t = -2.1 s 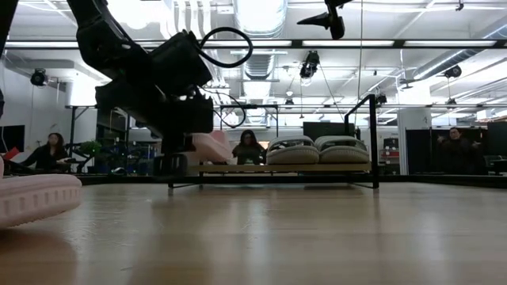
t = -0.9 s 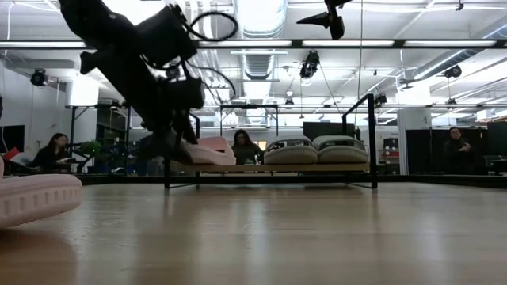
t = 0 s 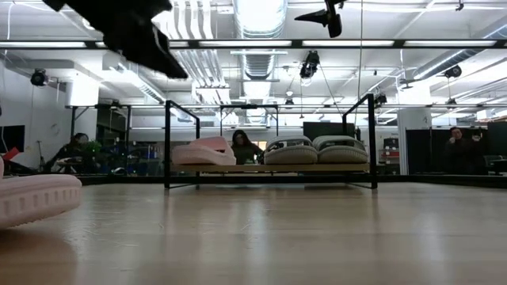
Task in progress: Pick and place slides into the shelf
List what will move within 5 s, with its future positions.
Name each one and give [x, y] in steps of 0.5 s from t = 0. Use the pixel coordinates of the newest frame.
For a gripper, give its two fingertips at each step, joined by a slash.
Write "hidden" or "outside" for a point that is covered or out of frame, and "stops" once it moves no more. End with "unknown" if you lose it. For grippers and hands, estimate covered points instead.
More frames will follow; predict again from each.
pink slide sandal: [29, 198] [29, 198] [29, 198] [29, 198] [29, 198] [29, 198] [29, 198] [29, 198] [34, 197] [38, 197] [68, 140]
robot's left gripper: [185, 78]/[181, 77] [168, 5]/outside outside outside outside outside outside outside outside outside [13, 26]/[13, 25]

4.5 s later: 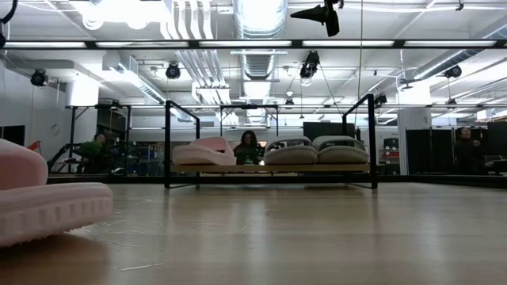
pink slide sandal: [38, 197] [68, 140] [97, 84] [127, 27] [132, 20] [138, 13] [127, 2] hidden hidden hidden hidden
robot's left gripper: outside [13, 26]/[13, 25] outside outside outside outside outside outside outside outside outside
robot's right gripper: outside/[290, 15] outside/[289, 12] outside/[284, 2] outside outside outside outside outside outside outside outside

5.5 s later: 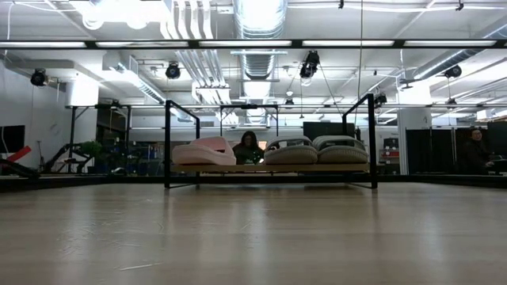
pink slide sandal: hidden [173, 1] [219, 14] [222, 24] [225, 34] [231, 38] [242, 54] [242, 46] [241, 45] stops
robot's left gripper: outside outside outside outside outside outside outside [213, 9]/[213, 29] [220, 36]/[217, 56] [223, 37]/[222, 50] [225, 29]/[225, 34]
robot's right gripper: outside outside [254, 6]/[255, 9] [248, 46]/[248, 49] [252, 47]/[252, 50] [256, 51]/[257, 54] [266, 62]/[267, 64] [268, 57]/[268, 59] stops

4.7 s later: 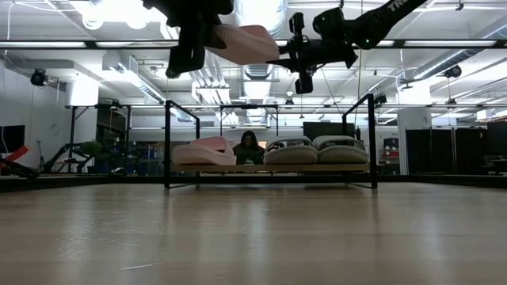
pink slide sandal: [241, 44] [242, 40] [242, 36] [238, 42] [238, 60] [241, 80] [245, 107] [243, 123] [241, 132] [238, 143] [238, 148]
robot's left gripper: [223, 39]/[222, 44] [227, 24]/[227, 28] [224, 23]/[224, 27] [219, 28]/[219, 32] [227, 56]/[227, 60] [232, 79]/[232, 84] [235, 103]/[235, 107] [235, 121]/[235, 125] [236, 134]/[236, 138] [225, 146]/[226, 150] [235, 149]/[236, 152]
robot's right gripper: [265, 57]/[266, 59] [265, 54]/[266, 62] [267, 54]/[269, 67] [272, 55]/[273, 67] [286, 39]/[287, 51] [292, 24]/[292, 36] stops

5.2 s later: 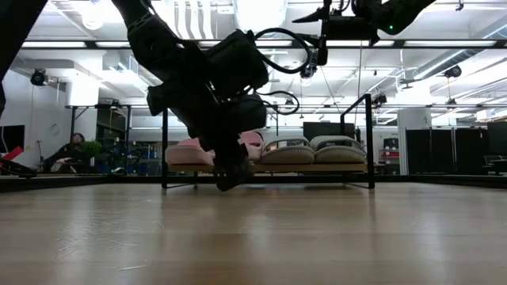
robot's left gripper: [237, 152]/[240, 160] [247, 154]/[253, 170] [247, 148]/[251, 161] [240, 148]/[243, 160] [240, 82]/[242, 83] [236, 3]/outside outside outside outside [115, 2]/[115, 2] [116, 32]/[116, 32]
robot's right gripper: [292, 23]/[291, 34] [292, 23]/[291, 33] [292, 21]/[291, 32] [292, 21]/[291, 32] [292, 21]/[291, 32] [293, 5]/[291, 16] outside outside outside outside outside

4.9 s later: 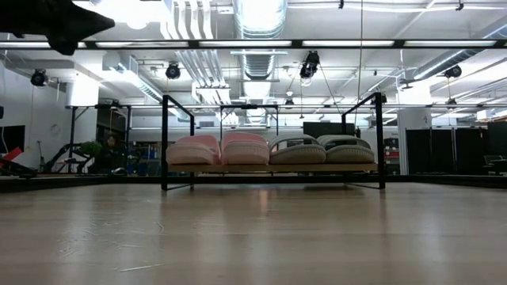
robot's left gripper: [119, 28]/[119, 28] [104, 23]/[104, 23] [115, 46]/[115, 46] [123, 70]/[123, 70] stops
robot's right gripper: outside outside outside outside outside [372, 6]/[372, 6] [409, 42]/[409, 42] [409, 45]/[409, 45] [406, 51]/[406, 51] stops

